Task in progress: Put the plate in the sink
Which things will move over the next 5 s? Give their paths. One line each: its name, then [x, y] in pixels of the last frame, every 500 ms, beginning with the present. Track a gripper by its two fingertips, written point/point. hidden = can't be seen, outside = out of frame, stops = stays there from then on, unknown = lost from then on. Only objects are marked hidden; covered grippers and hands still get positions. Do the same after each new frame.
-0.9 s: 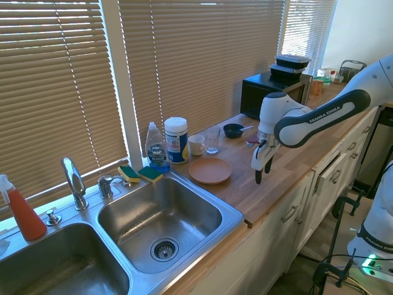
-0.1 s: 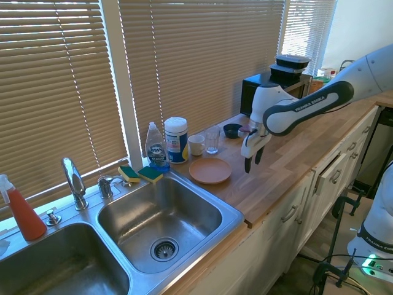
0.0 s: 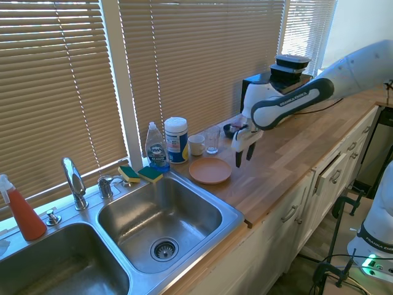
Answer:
orange plate: [210, 171] [210, 171] [210, 171] [210, 171] [207, 172] [205, 173] [199, 175] [194, 177] [184, 187] [169, 209] [163, 231]
gripper: [250, 160]/[241, 167] [234, 159]/[223, 164] [226, 163]/[215, 167] [225, 164]/[214, 167] [222, 165]/[216, 167] [219, 166]/[217, 167] [217, 164]/[217, 164] [213, 157]/[213, 157] [197, 166]/[197, 166] [178, 191]/[178, 191] [172, 214]/[172, 214]

